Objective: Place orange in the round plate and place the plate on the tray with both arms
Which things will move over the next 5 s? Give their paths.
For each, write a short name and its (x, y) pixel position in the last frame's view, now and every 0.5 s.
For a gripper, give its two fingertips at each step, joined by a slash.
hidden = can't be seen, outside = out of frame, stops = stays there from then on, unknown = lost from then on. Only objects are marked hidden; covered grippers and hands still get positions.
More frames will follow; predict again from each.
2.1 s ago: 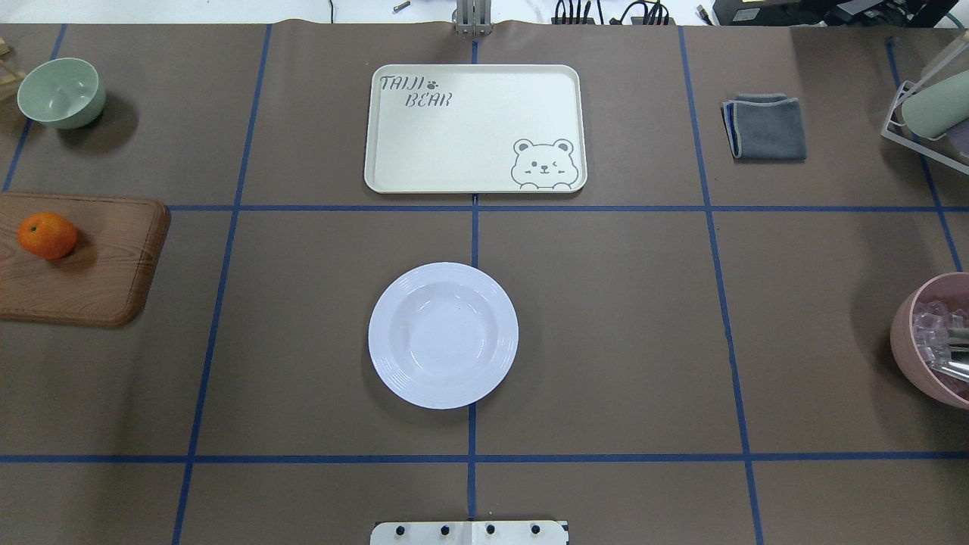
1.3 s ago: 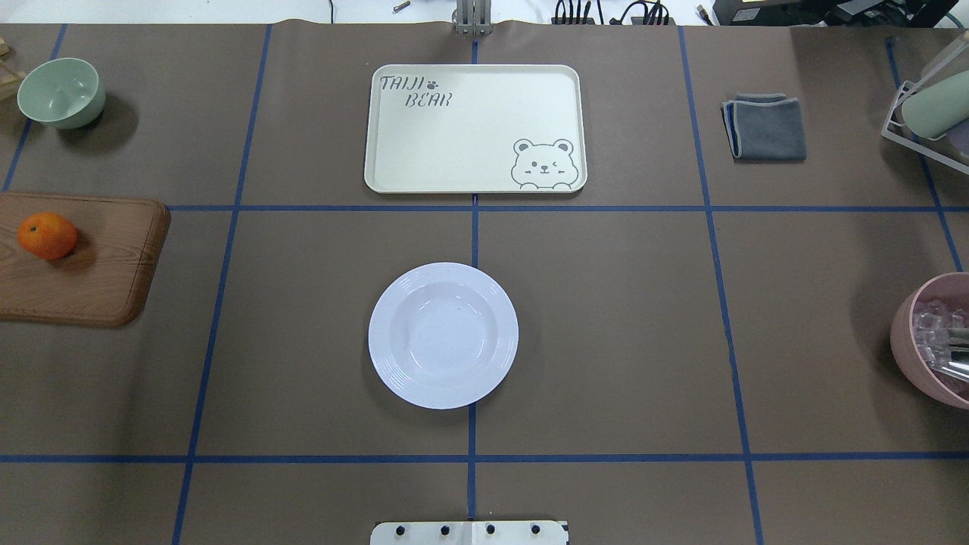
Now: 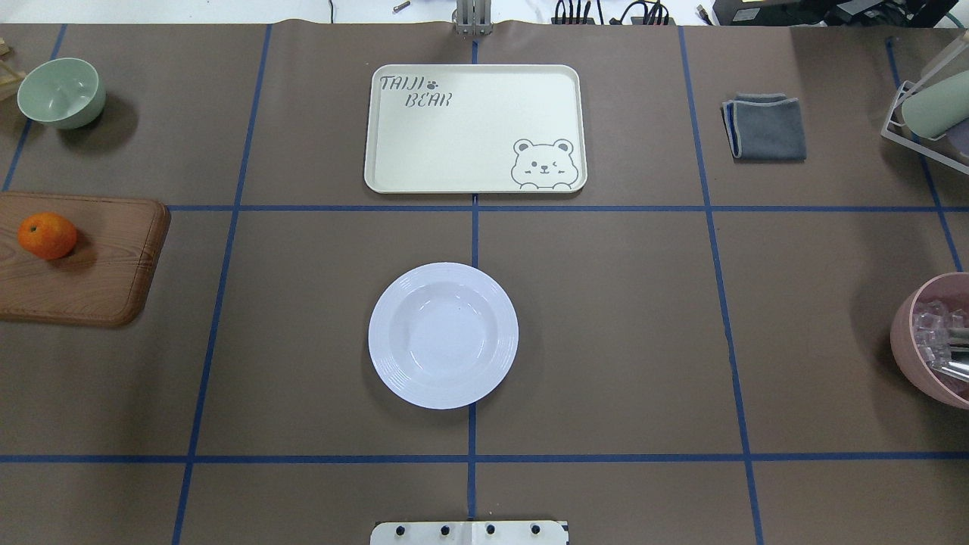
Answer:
orange: (47, 235) (47, 235) (47, 235) (47, 235) (47, 235) (49, 235) (101, 206) (200, 207) (319, 262) (439, 317) (442, 324)
robot's left gripper: outside outside outside outside/(54, 224) (8, 233)/(65, 234) (23, 240)/(76, 241) (64, 217)/(109, 216) (220, 215)/(268, 206) (376, 312)/(423, 300) (424, 332)/(468, 321) (420, 335)/(464, 324)

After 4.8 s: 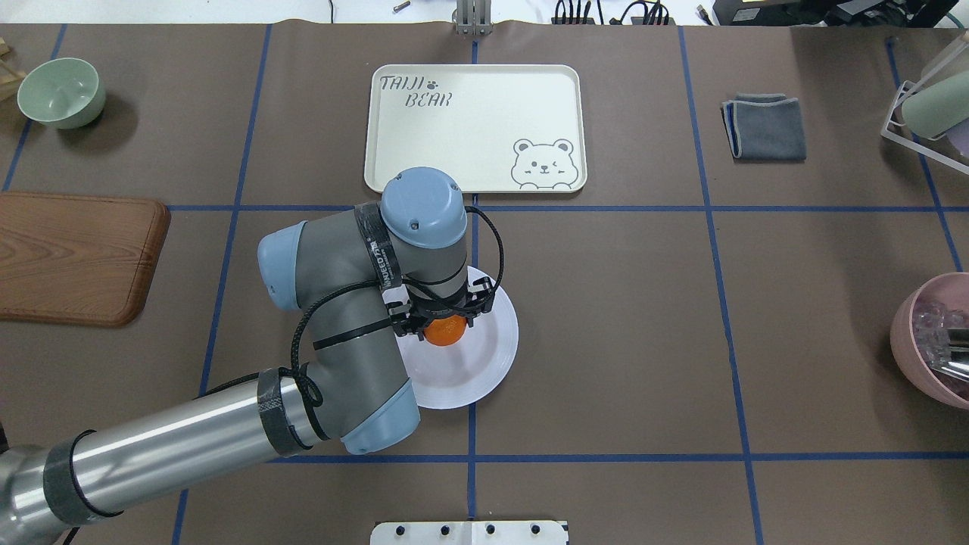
orange: (444, 322) (441, 325) (441, 325) (441, 325) (441, 325) (441, 325) (441, 325) (440, 325) (437, 325) (435, 324) (421, 319)
white round plate: (444, 335) (444, 335) (444, 335) (444, 335) (444, 335) (444, 335) (444, 335) (442, 335) (440, 335) (437, 335) (424, 329)
robot's left gripper: (422, 333)/(466, 322) (412, 336)/(466, 324) (371, 289)/(432, 278) (283, 216)/(347, 208) (226, 182)/(291, 170) (213, 179)/(278, 166) (207, 178)/(272, 165) stops
robot's right gripper: outside (967, 194)/outside (861, 186)/(906, 199) (705, 196)/(740, 222) (592, 251)/(621, 283) (524, 278)/(554, 310) (503, 297)/(534, 328) (487, 297)/(518, 327) (472, 301)/(504, 331) (463, 304)/(495, 334) (452, 303)/(477, 327)

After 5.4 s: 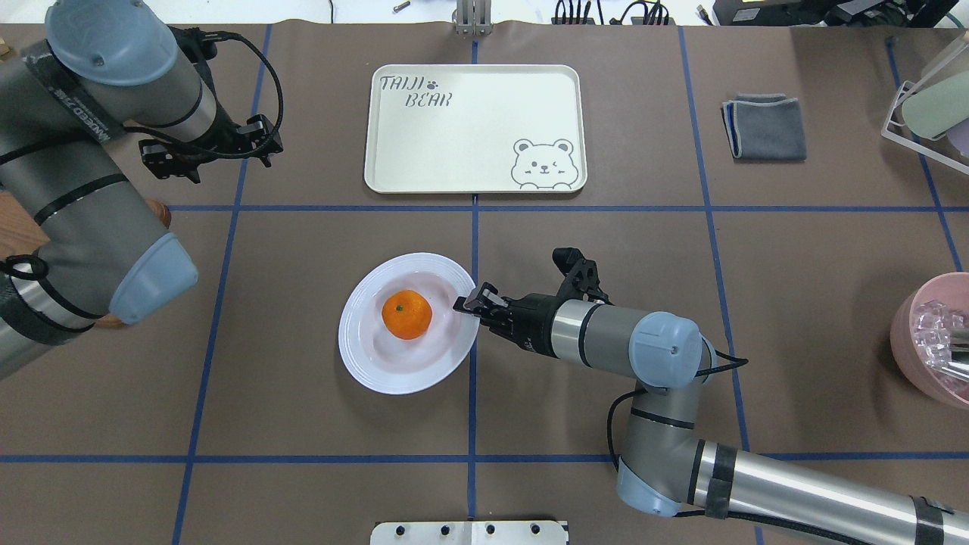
orange: (406, 313) (425, 212) (440, 134) (454, 113) (467, 100) stops
white round plate: (409, 322) (428, 225) (445, 150) (458, 125) (468, 112) (474, 121) stops
robot's left gripper: (198, 174)/(263, 160) (139, 139)/(207, 126) (108, 124)/(179, 114) (100, 120)/(171, 109) (99, 119)/(170, 108) (90, 113)/(162, 100) outside/(70, 100) outside outside outside outside
robot's right gripper: (455, 302)/(462, 309) (462, 228)/(463, 231) (503, 136)/(504, 139) (507, 106)/(509, 109) (514, 116)/(518, 123) (591, 127)/(626, 147) (786, 130)/(841, 138) outside outside outside outside

